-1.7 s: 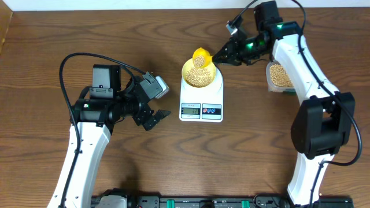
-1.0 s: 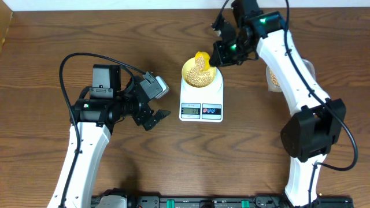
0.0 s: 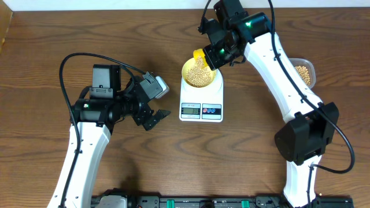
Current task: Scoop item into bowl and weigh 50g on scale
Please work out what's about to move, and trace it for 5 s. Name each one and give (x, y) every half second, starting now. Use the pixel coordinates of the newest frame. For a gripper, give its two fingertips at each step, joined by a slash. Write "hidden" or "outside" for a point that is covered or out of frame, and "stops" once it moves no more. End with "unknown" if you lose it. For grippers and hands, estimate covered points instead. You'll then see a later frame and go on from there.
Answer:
yellow scoop: (201, 58) (200, 59) (199, 60) (199, 60) (198, 61) (211, 55) (247, 48) (285, 56) (294, 67) (290, 73) (291, 72)
robot's right gripper: (208, 61)/(208, 61) (206, 63)/(206, 63) (207, 65)/(207, 65) (209, 64)/(209, 64) (205, 66)/(205, 66) (207, 64)/(207, 64) (276, 53)/(276, 53) (308, 58)/(308, 58) (298, 69)/(298, 69) (293, 71)/(293, 71) (295, 71)/(295, 71)

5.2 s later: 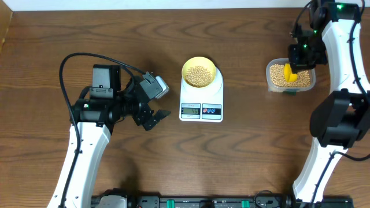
yellow scoop: (291, 72) (285, 73) (285, 74) (292, 70) (293, 63) (288, 66) (288, 70) (287, 66) (277, 54) (248, 45) (213, 50)
robot's right gripper: (294, 71)/(294, 71) (285, 75)/(285, 75) (292, 75)/(292, 75) (301, 71)/(301, 71) (305, 66)/(305, 66) (294, 70)/(294, 70) (299, 72)/(299, 72) (299, 68)/(299, 68) (293, 59)/(293, 59) (258, 48)/(258, 48) (223, 54)/(223, 54)

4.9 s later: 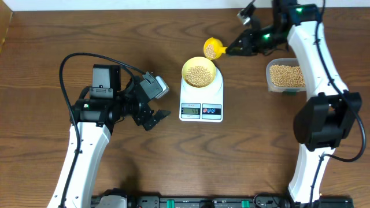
yellow scoop: (215, 49) (205, 55) (204, 58) (202, 59) (200, 61) (199, 63) stops
robot's right gripper: (228, 51)/(228, 51) (215, 58)/(215, 58) (214, 60)/(214, 60) (212, 61)/(212, 61) (208, 64)/(208, 64) stops

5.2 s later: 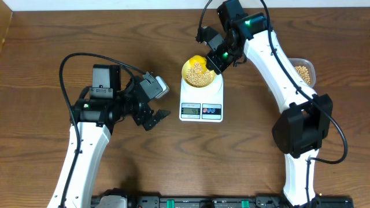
yellow scoop: (199, 64) (202, 62) (206, 59) (205, 59) (210, 57) (239, 56) (294, 60) (302, 62) (301, 61) (243, 38) (212, 42)
robot's right gripper: (208, 67)/(208, 67) (209, 66)/(209, 66) (218, 60)/(218, 60) (218, 60)/(218, 60) (215, 62)/(215, 62) (269, 49)/(269, 49) (313, 63)/(313, 63) (302, 65)/(302, 65) (301, 62)/(301, 62) (250, 44)/(250, 44) (218, 47)/(218, 47)

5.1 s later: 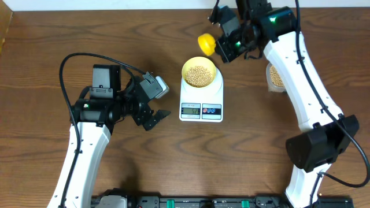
yellow scoop: (208, 44) (201, 55) (201, 62) (203, 63) (202, 66) (199, 69) (197, 70) (196, 71) (197, 70) (199, 65) (211, 53)
robot's right gripper: (217, 51)/(217, 51) (210, 60)/(210, 60) (209, 65)/(209, 65) (211, 66)/(211, 66) (208, 68)/(208, 68) (206, 71)/(206, 71) (205, 72)/(205, 72) (203, 74)/(203, 74) (203, 73)/(203, 73) (211, 65)/(211, 65) (218, 56)/(218, 56)

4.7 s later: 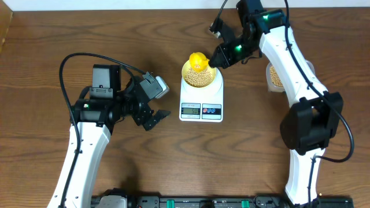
yellow scoop: (199, 62) (218, 47) (230, 43) (275, 53) (297, 66) (300, 63) (275, 60) (242, 58) (209, 55) (201, 58) (201, 61)
robot's right gripper: (211, 63)/(211, 63) (230, 49)/(230, 49) (235, 49)/(235, 49) (291, 56)/(291, 56) (309, 69)/(309, 69) (298, 64)/(298, 64) (245, 36)/(245, 36) (207, 53)/(207, 53) (211, 59)/(211, 59) (210, 65)/(210, 65) (210, 68)/(210, 68)

